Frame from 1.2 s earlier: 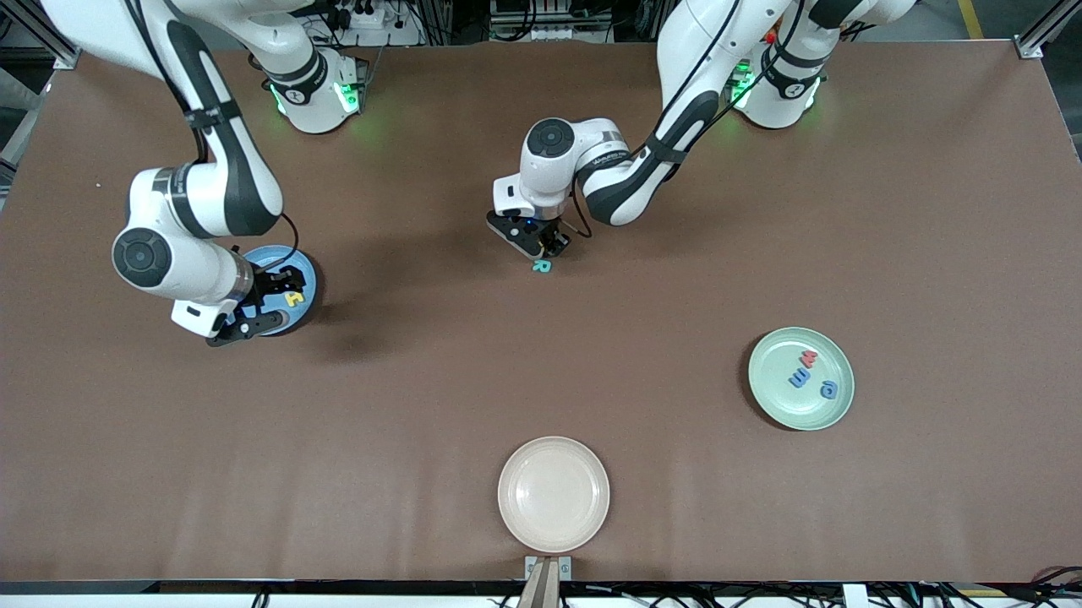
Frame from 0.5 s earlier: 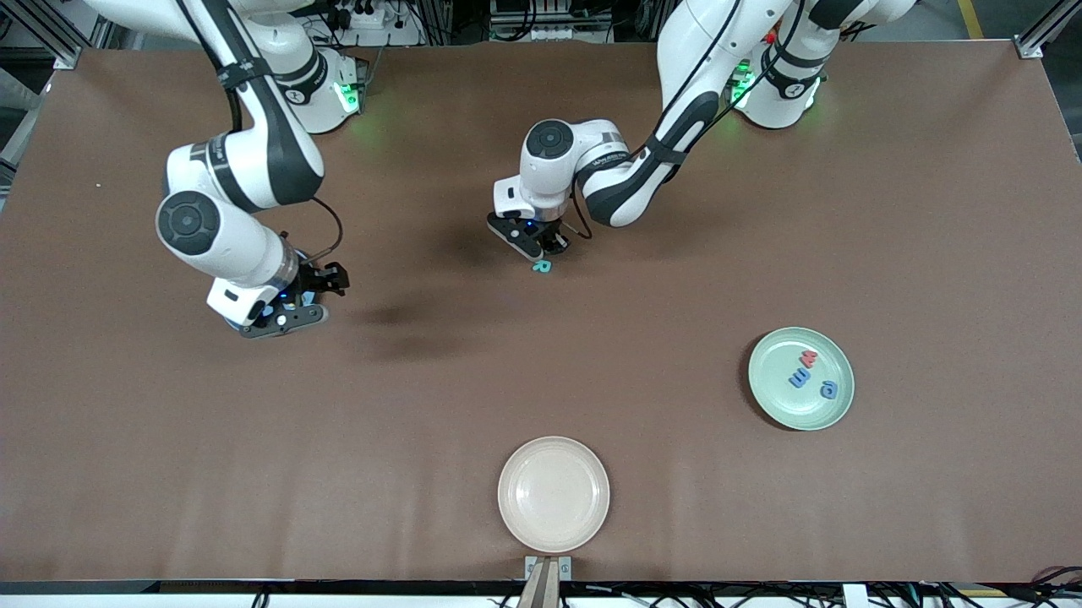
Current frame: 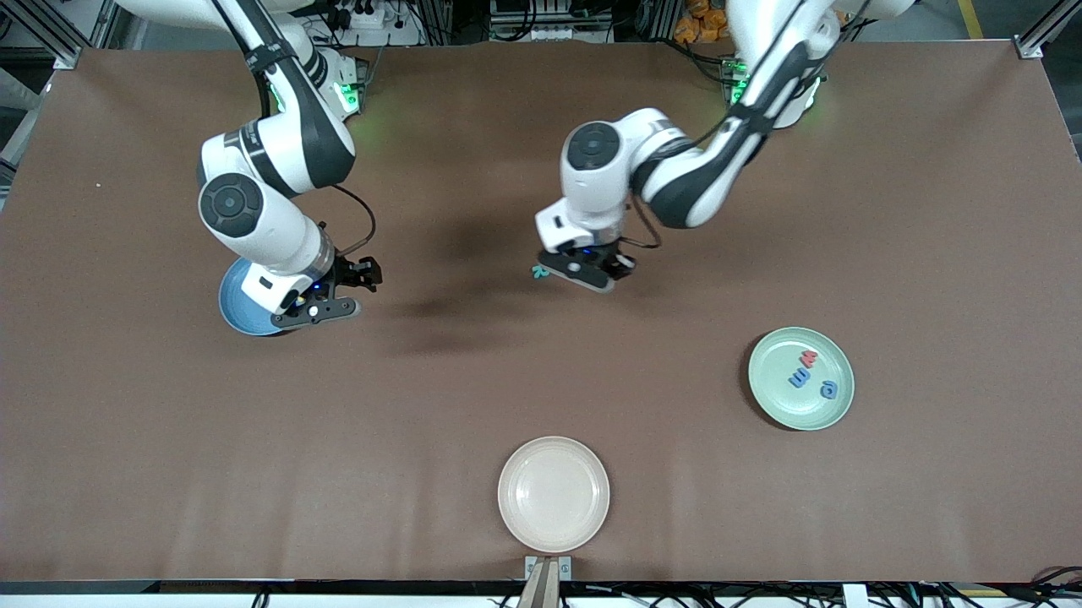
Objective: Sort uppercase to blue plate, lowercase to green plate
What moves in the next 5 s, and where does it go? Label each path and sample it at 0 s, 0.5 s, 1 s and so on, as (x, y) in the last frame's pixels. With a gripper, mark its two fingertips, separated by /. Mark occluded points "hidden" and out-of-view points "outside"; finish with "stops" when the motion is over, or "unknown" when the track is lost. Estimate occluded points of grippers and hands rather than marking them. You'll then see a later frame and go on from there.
robot's left gripper: (589, 274)/(601, 279) (723, 310)/(738, 311) (824, 339)/(838, 339) (824, 374)/(849, 374) (869, 381)/(933, 376) (912, 325)/(981, 317) (939, 288)/(1012, 278) (940, 251)/(1013, 241) (945, 243)/(1018, 232) (951, 242)/(1024, 231) (927, 241)/(999, 232)
robot's right gripper: (332, 295)/(371, 287) (361, 283)/(400, 279) (418, 272)/(456, 272) (471, 269)/(507, 270) (510, 276)/(545, 275) (518, 277)/(551, 275) (523, 276)/(554, 274) stops

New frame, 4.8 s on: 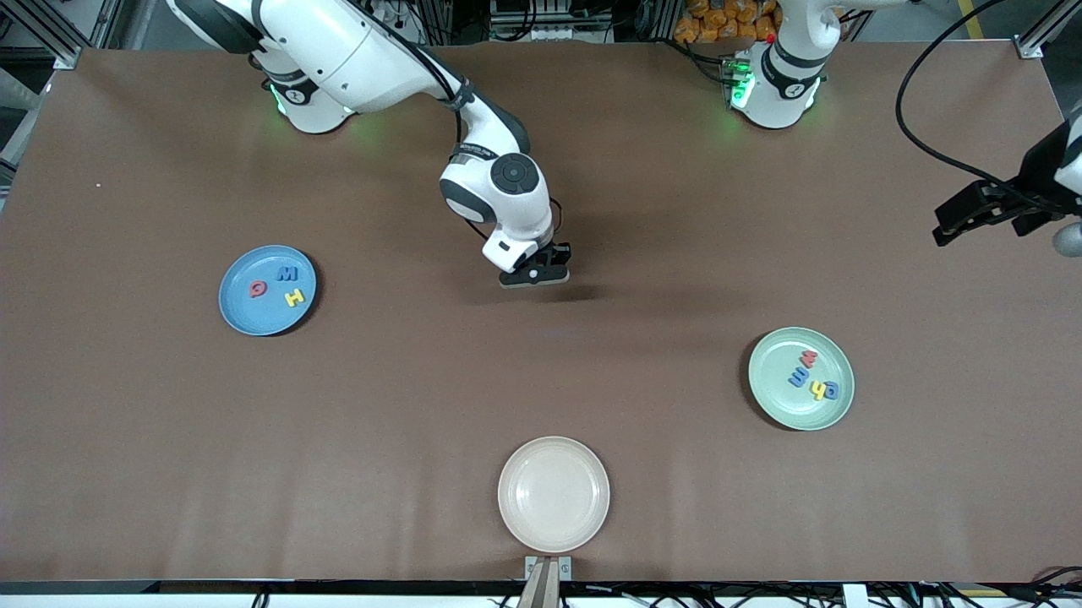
robot's right gripper: (531, 276)/(548, 274) (531, 277)/(548, 274) (501, 303)/(518, 300) (446, 325)/(463, 319) (399, 338)/(416, 329) (332, 337)/(349, 328) (270, 300)/(286, 291) (268, 269)/(282, 261) (254, 270)/(277, 256) (237, 275)/(271, 261) (168, 279)/(211, 267)

